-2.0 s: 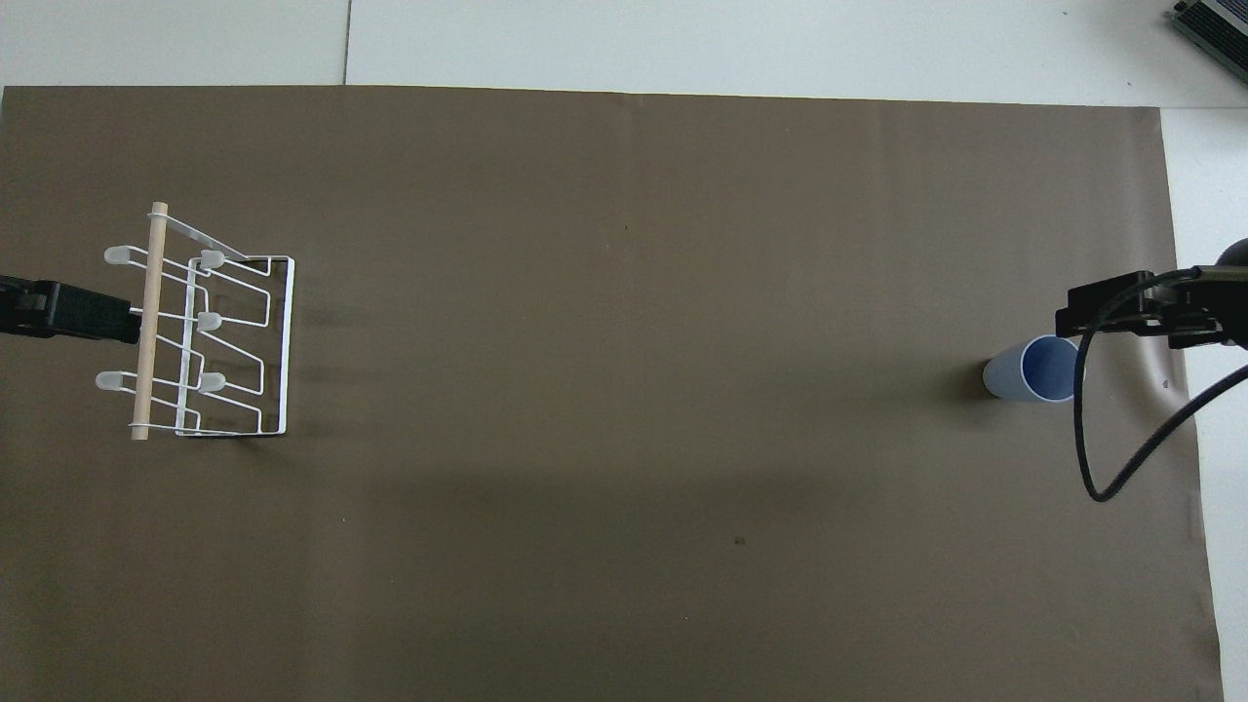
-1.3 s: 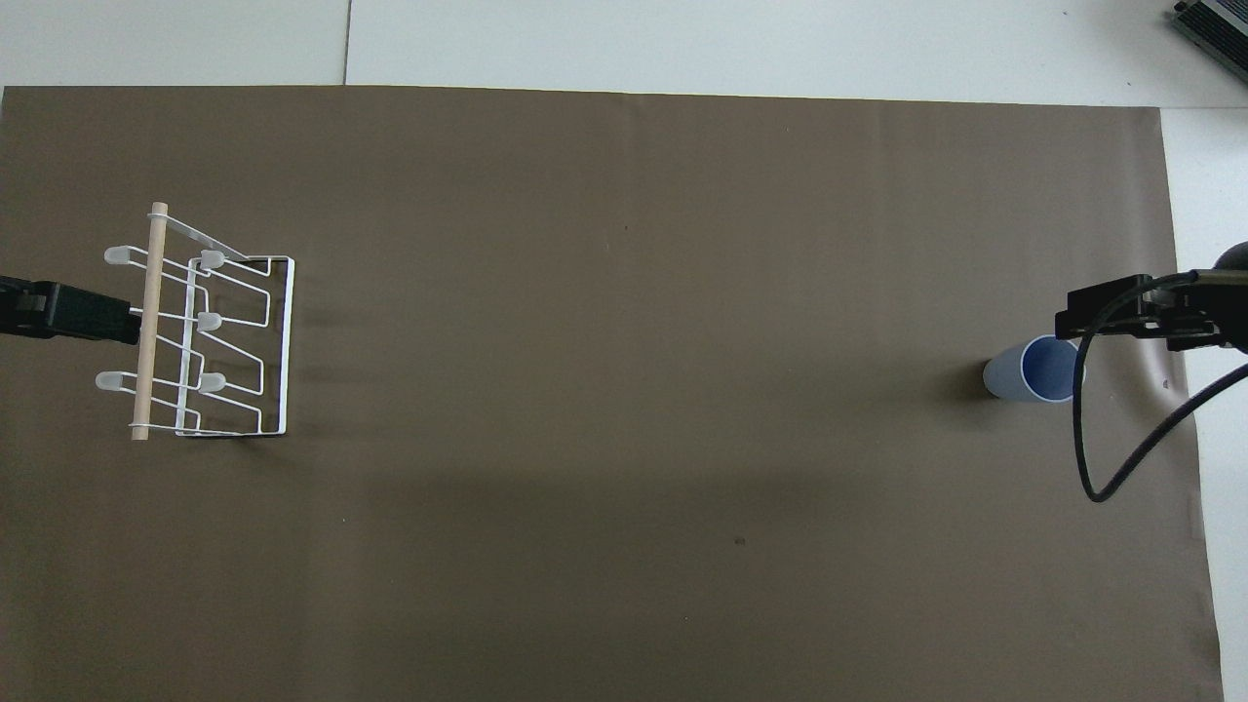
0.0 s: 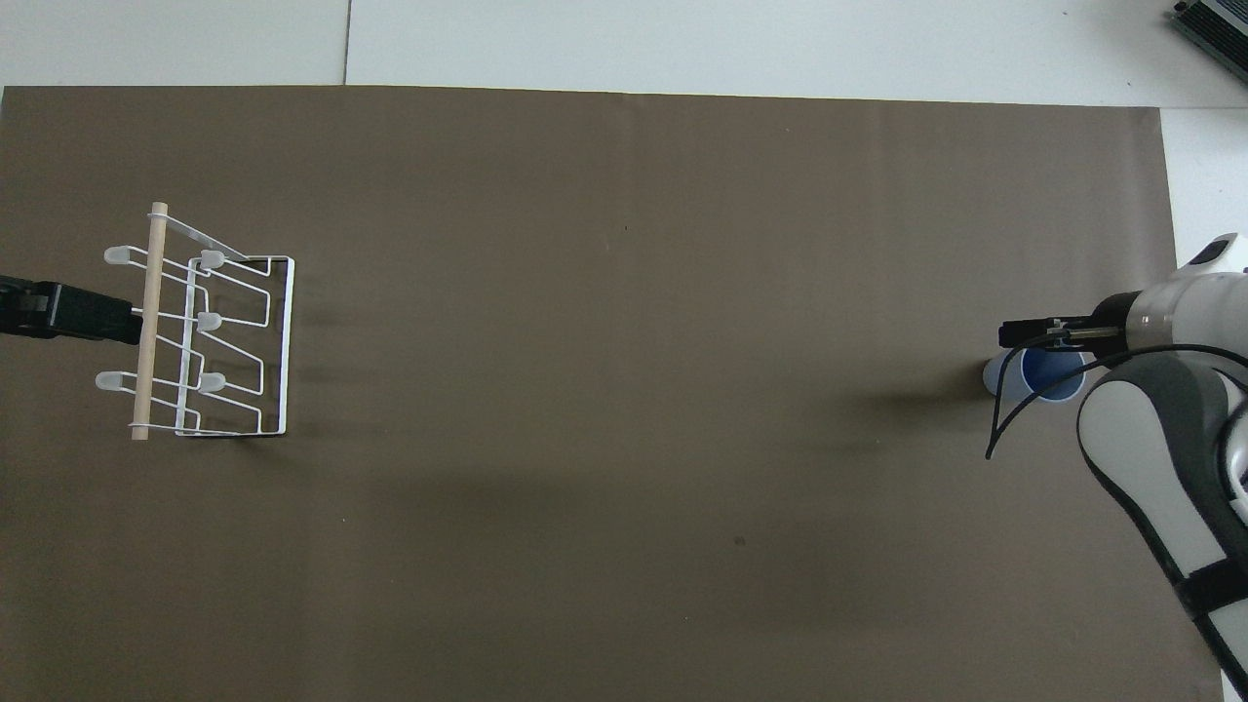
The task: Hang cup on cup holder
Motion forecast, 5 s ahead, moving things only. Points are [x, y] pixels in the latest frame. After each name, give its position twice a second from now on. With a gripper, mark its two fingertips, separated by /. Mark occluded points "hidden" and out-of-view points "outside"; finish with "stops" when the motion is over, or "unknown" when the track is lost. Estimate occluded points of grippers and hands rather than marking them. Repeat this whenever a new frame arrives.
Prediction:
blue plastic cup: [1030, 371] [1030, 371] [1030, 371] [1028, 373] [1024, 379] [1020, 379] [1010, 364] [947, 342] [840, 325] [768, 322] [706, 304]
robot's left gripper: [129, 329]/[10, 319] [131, 329]/[12, 319] [132, 330]/[14, 320] [134, 330]/[17, 320] [139, 334]/[22, 323] [136, 339]/[19, 330] [143, 355]/[28, 345] [139, 356]/[23, 348] [139, 353]/[22, 361] [177, 330]/[84, 385] [226, 303]/[169, 402]
robot's right gripper: [1084, 338]/[1008, 337] [1064, 341]/[991, 340] [1041, 362]/[971, 361] [1020, 385]/[971, 384] [998, 387]/[990, 387] [999, 387]/[993, 387] [992, 365]/[986, 365] [932, 331]/[926, 331] [829, 322]/[824, 321] [756, 315]/[751, 313] [704, 294]/[701, 292]

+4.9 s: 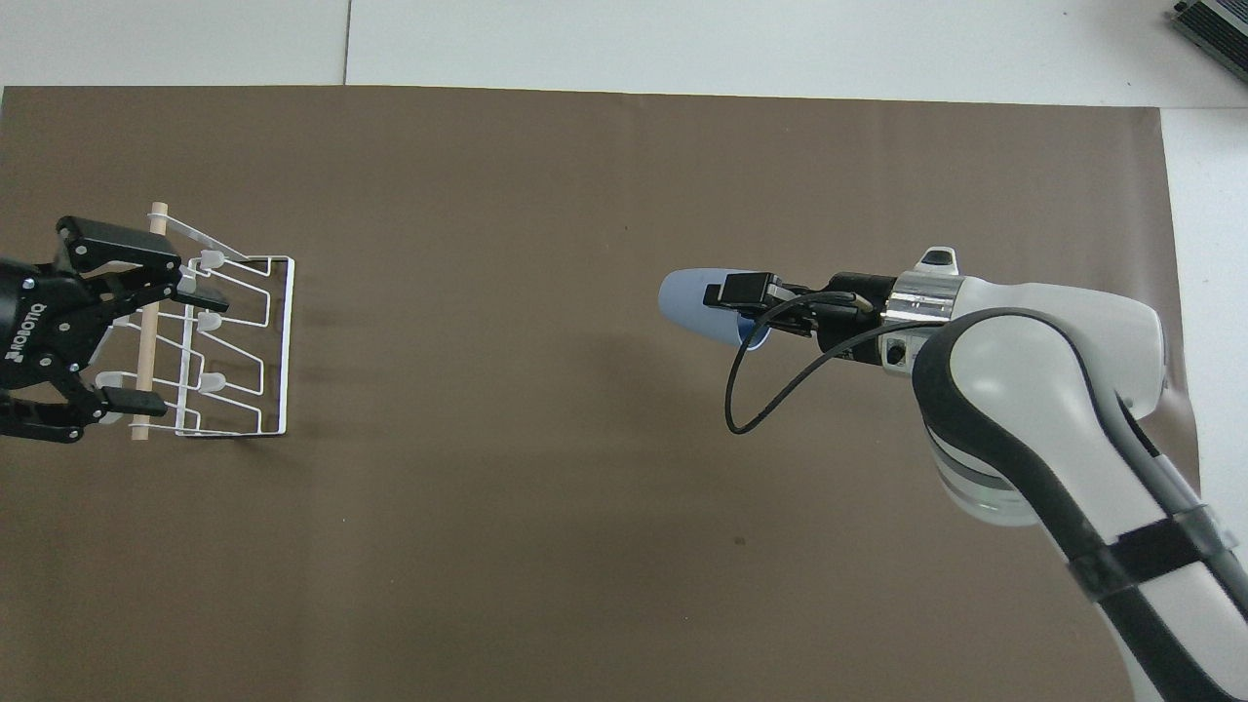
blue plastic cup: [714, 306] [642, 282] [576, 278] [520, 297] [487, 313] [484, 315] [487, 312] [485, 312] [481, 311] [476, 312] [337, 306]
robot's left gripper: [218, 303]/[158, 398] [280, 294]/[261, 409] [377, 264]/[368, 374] [429, 239]/[425, 347] [470, 247]/[463, 351] [470, 245]/[462, 351] [476, 258]/[470, 340] [474, 259]/[467, 341] [466, 257]/[458, 339] [422, 252]/[411, 331] [329, 251]/[298, 320]
robot's right gripper: [709, 298]/[705, 296] [643, 269]/[641, 266] [587, 261]/[585, 257] [531, 285]/[529, 282] [495, 305]/[492, 302] [493, 306]/[490, 303] [496, 303]/[494, 300] [495, 304]/[493, 301] [512, 296]/[504, 278] [554, 297]/[535, 237] [573, 296]/[534, 253]

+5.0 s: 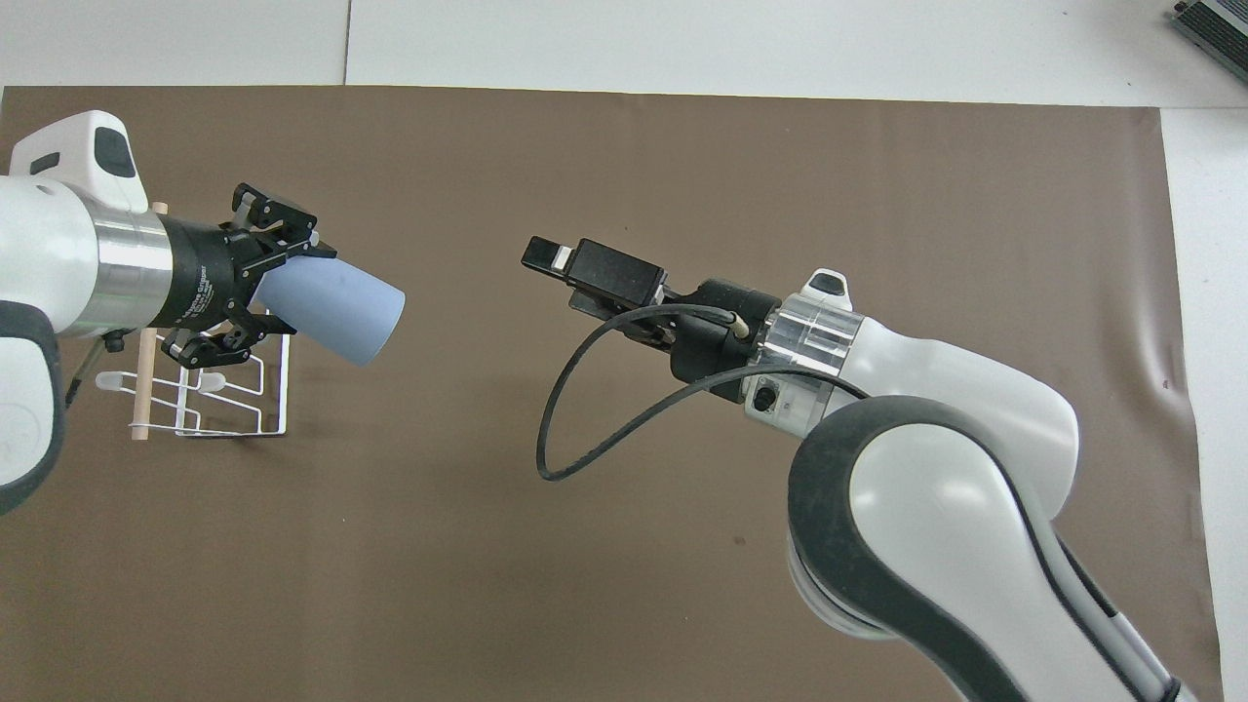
blue plastic cup: [331, 306] [265, 290] [208, 228] [176, 223] [200, 237] [217, 253] [242, 274] stops
robot's left gripper: [327, 251]/[296, 319] [260, 229]/[204, 291] [171, 163]/[117, 221] [173, 174]/[119, 223] [192, 195]/[140, 238] [211, 217]/[158, 257] [212, 216]/[140, 263] [208, 198]/[128, 244] [186, 249]/[82, 277] [169, 327]/[56, 334] [105, 331]/outside
robot's right gripper: [575, 295]/[534, 254] [640, 272]/[569, 276] [767, 254]/[696, 301] [904, 259]/[835, 314] [1040, 275]/[955, 309] [1102, 295]/[998, 311] [1157, 311]/[1046, 318] [1163, 311]/[1058, 311] [1154, 315]/[1049, 315] [1126, 319]/[1022, 324] [1173, 322]/[1068, 320]

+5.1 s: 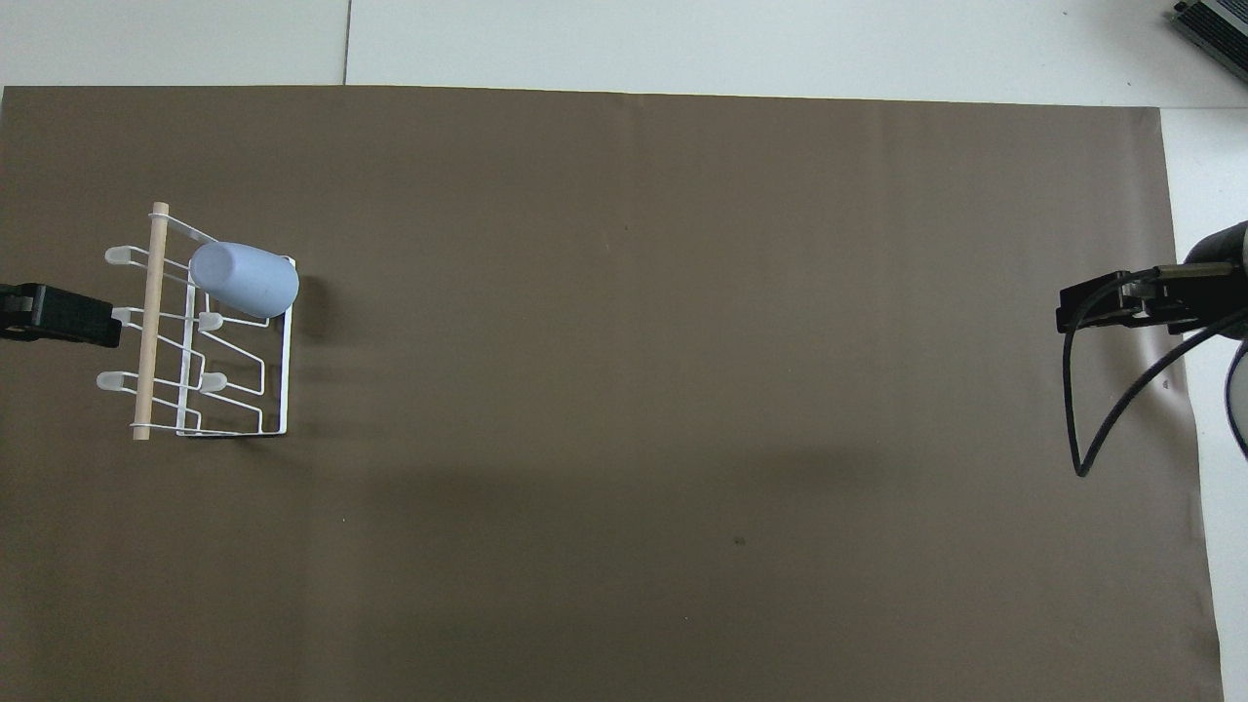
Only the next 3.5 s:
robot's right gripper: [1172, 322]/[1066, 320] [1192, 323]/[1084, 320] [1190, 322]/[1082, 320] [1205, 317]/[1097, 317] stops

